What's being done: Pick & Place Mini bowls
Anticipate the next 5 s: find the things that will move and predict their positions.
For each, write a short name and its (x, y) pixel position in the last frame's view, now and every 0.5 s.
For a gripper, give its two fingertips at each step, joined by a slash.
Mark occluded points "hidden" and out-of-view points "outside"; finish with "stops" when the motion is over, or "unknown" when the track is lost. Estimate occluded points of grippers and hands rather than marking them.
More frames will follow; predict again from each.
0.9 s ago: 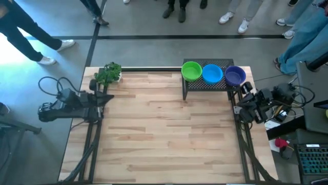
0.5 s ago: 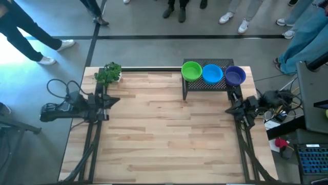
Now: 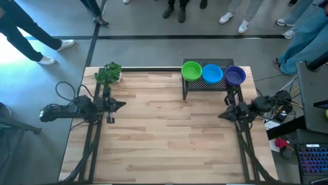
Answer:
robot's left gripper: (126, 104)/(126, 104) (127, 106)/(127, 106) (129, 108)/(129, 108) stops
robot's right gripper: (218, 117)/(218, 117) (214, 120)/(214, 120) (211, 122)/(211, 122) (212, 123)/(212, 123) (210, 124)/(210, 124) stops

